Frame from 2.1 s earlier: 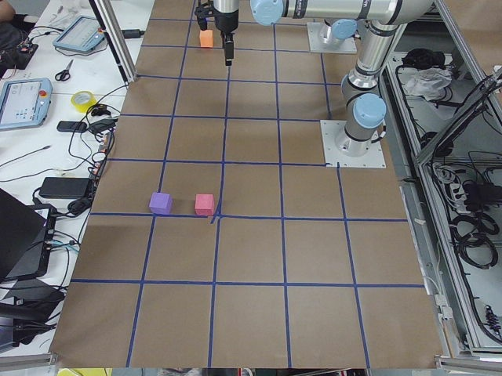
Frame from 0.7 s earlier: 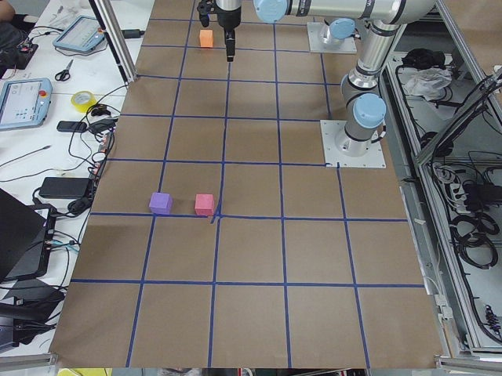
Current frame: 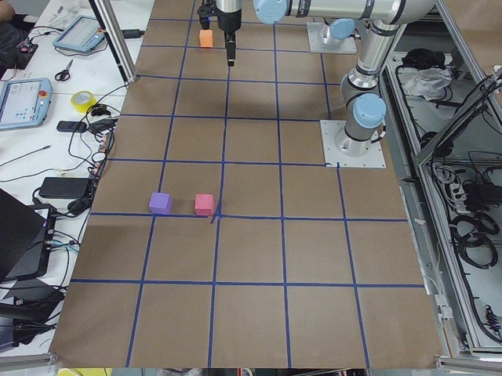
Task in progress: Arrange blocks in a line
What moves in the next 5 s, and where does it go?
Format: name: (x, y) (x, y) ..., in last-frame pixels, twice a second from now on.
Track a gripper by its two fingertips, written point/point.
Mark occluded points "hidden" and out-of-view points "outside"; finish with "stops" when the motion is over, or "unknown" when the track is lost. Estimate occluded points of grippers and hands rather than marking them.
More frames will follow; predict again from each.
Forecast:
orange block: (206, 38) (206, 38) (206, 39) (205, 42) (204, 45) (205, 56) (207, 68) (208, 75) stops
left gripper: outside outside (202, 41)/(203, 34) (202, 45)/(203, 38) (202, 49)/(203, 42) (204, 60)/(205, 53) (206, 73)/(206, 66) (206, 80)/(207, 72) (206, 83)/(207, 75) (202, 70)/(204, 62) (200, 60)/(201, 52)
right gripper: (231, 66)/(231, 58) (230, 68)/(231, 60) (230, 68)/(231, 61) (230, 67)/(231, 59) (230, 65)/(231, 58) (230, 65)/(230, 58) (230, 66)/(230, 59) (230, 66)/(230, 59) (230, 67)/(230, 60) (228, 68)/(228, 61) (223, 71)/(223, 64)

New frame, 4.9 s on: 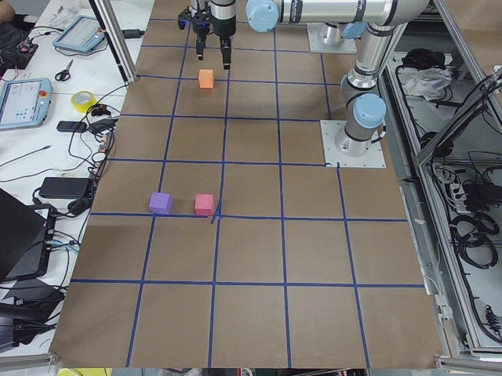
orange block: (206, 78) (206, 78) (206, 78) (206, 78) (206, 78) (203, 87) (191, 118) (179, 149) (177, 172) (179, 193) (180, 200)
right gripper: (227, 69)/(227, 62) (211, 76)/(211, 69) (196, 83)/(197, 76) (199, 84)/(200, 76) (203, 84)/(204, 76) (202, 93)/(203, 84) (191, 125)/(190, 115) (180, 156)/(178, 146) (177, 180)/(176, 169) (177, 201)/(176, 190) (176, 209)/(177, 197)

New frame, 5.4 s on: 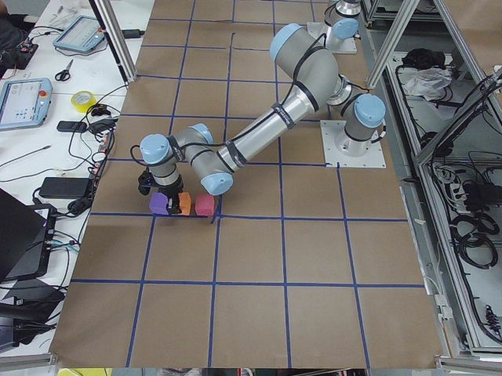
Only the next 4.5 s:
right gripper: (175, 212)/(178, 200) (175, 214)/(179, 199) (176, 212)/(179, 196) (176, 203)/(178, 189) (176, 194)/(178, 181) (187, 161)/(189, 149) (208, 107)/(209, 98) (219, 88)/(219, 79) (228, 73)/(229, 65) (238, 59)/(238, 51)

